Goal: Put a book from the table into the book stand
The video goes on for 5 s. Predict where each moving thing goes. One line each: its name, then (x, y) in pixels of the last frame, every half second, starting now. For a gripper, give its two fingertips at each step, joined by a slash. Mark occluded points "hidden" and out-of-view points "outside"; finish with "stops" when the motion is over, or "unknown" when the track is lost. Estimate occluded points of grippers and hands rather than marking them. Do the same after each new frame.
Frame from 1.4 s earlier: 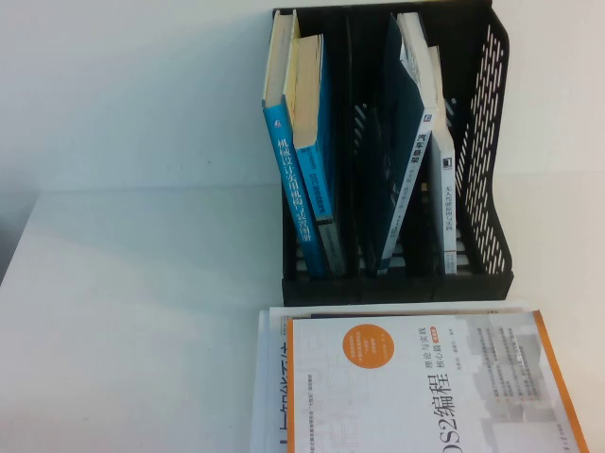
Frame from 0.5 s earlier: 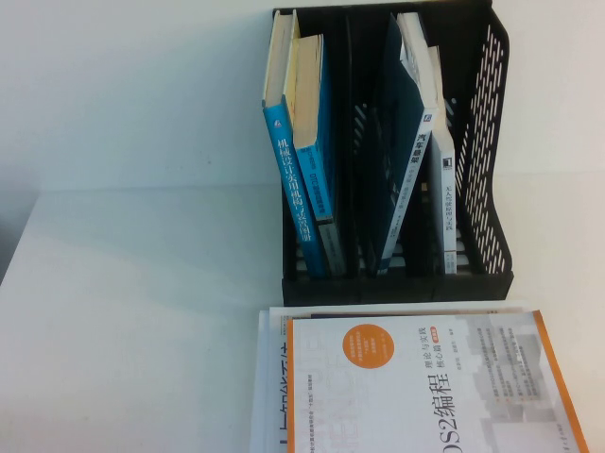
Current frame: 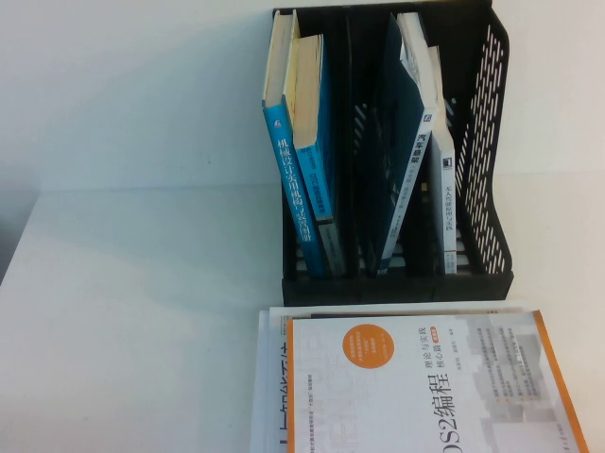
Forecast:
white and orange ROS2 book: (425, 404) (425, 404) (425, 404) (425, 404) (425, 404) (425, 404) (425, 404) (425, 404) (425, 404) (413, 403) (401, 402)
robot's left gripper: outside outside outside outside outside outside outside (105, 341)/(106, 341) (170, 360)/(170, 360) (179, 374)/(179, 374) (179, 373)/(179, 373)
robot's right gripper: outside outside outside outside outside outside outside outside outside (602, 399)/(602, 399) (548, 409)/(548, 409)

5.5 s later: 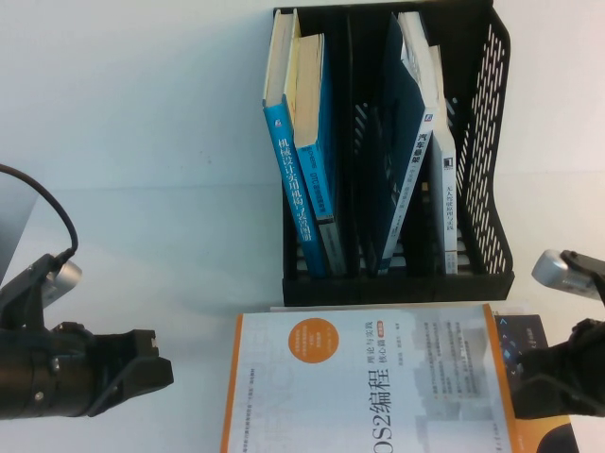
white and orange ROS2 book: (369, 399) (360, 400) (347, 398) (343, 397) (341, 397) (339, 396) (338, 395) (304, 376) (263, 352) (235, 309) (210, 261)
robot's left gripper: (179, 373)/(179, 373) (179, 373)/(179, 373) (174, 378)/(176, 377) (174, 411)/(208, 394) (188, 406)/(206, 380) (227, 410)/(242, 384) (258, 398)/(265, 388) (258, 388)/(261, 383) (195, 344)/(202, 339) (164, 275)/(173, 271) (146, 221)/(155, 217)
robot's right gripper: (512, 409)/(512, 409) (506, 413)/(506, 413) (484, 410)/(484, 410) (482, 414)/(482, 414) (482, 418)/(482, 418) (482, 420)/(482, 420) (482, 426)/(482, 426) (482, 427)/(482, 427) (498, 426)/(498, 426) (520, 399)/(520, 399) (528, 390)/(528, 390)

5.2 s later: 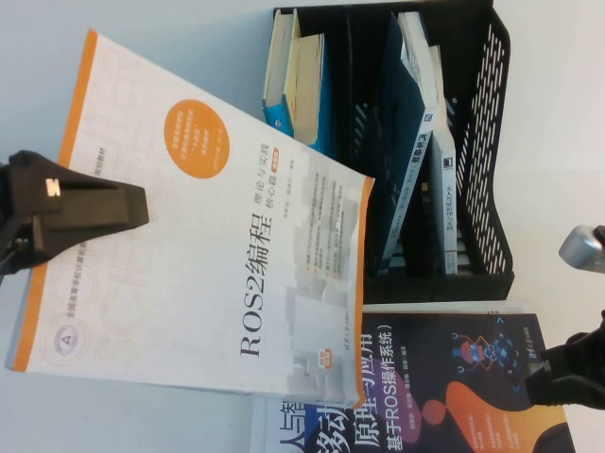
white and orange ROS2 book: (200, 242) (176, 184) (161, 151) (225, 160) (271, 142) (317, 124) (352, 110) (354, 158) (357, 194) (355, 200) (355, 188)
dark navy book with white spine: (403, 142) (403, 142) (403, 142) (403, 142) (410, 141) (418, 141) (422, 141) (414, 141) stops
thin white book: (442, 162) (442, 162) (442, 162) (442, 162) (449, 162) (456, 161) (458, 160) (448, 161) stops
robot's left gripper: (138, 211)/(147, 208) (108, 165)/(118, 162) (94, 130)/(104, 126) (174, 120)/(187, 117) (241, 40)/(254, 38) (300, 25)/(312, 22) (344, 17)/(355, 14) (342, 24)/(362, 20) outside outside outside
robot's right gripper: (528, 391)/(528, 391) (528, 396)/(528, 396) (528, 378)/(528, 378) (534, 371)/(534, 371) (536, 383)/(536, 383) (530, 378)/(530, 378) (528, 377)/(528, 377) (528, 377)/(528, 377) (525, 381)/(525, 381) (388, 366)/(388, 366) (344, 304)/(344, 304)

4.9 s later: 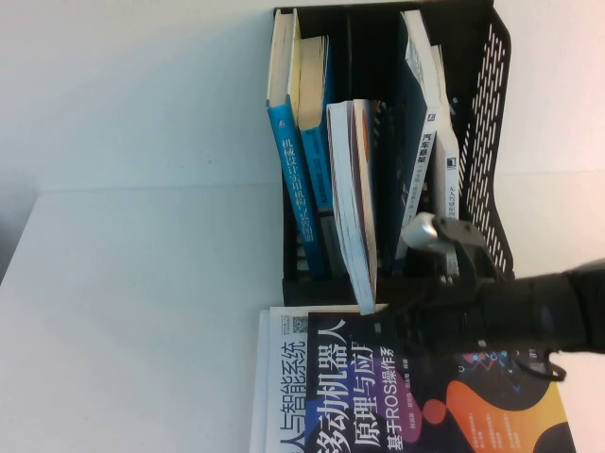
white and orange ROS2 book: (355, 200) (355, 142) (364, 142) (371, 140) (388, 133) (395, 134) (395, 139) stops
dark navy book with white spine: (412, 141) (413, 141) (410, 141) (411, 142) (419, 142) (423, 142) stops
thin white book: (446, 161) (441, 160) (439, 160) (438, 160) (442, 160) (453, 161) (469, 161) (475, 161) stops
robot's left gripper: outside outside outside outside outside outside outside outside (224, 97)/(225, 97) (219, 249)/(220, 249) (209, 307)/(209, 307)
robot's right gripper: (352, 330)/(352, 330) (370, 122)/(370, 122) (412, 80)/(412, 80) (376, 263)/(376, 263) (357, 175)/(357, 175) (328, 123)/(328, 123) (401, 67)/(401, 67) (489, 210)/(489, 210) outside outside outside

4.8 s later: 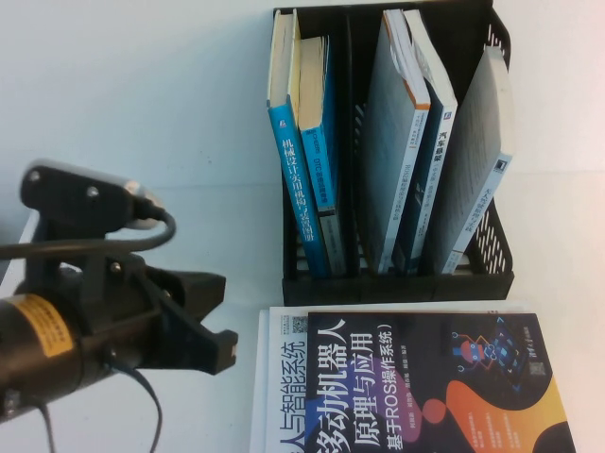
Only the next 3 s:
robot's left gripper: (228, 290)/(229, 290) (96, 344)/(96, 344) outside outside stops

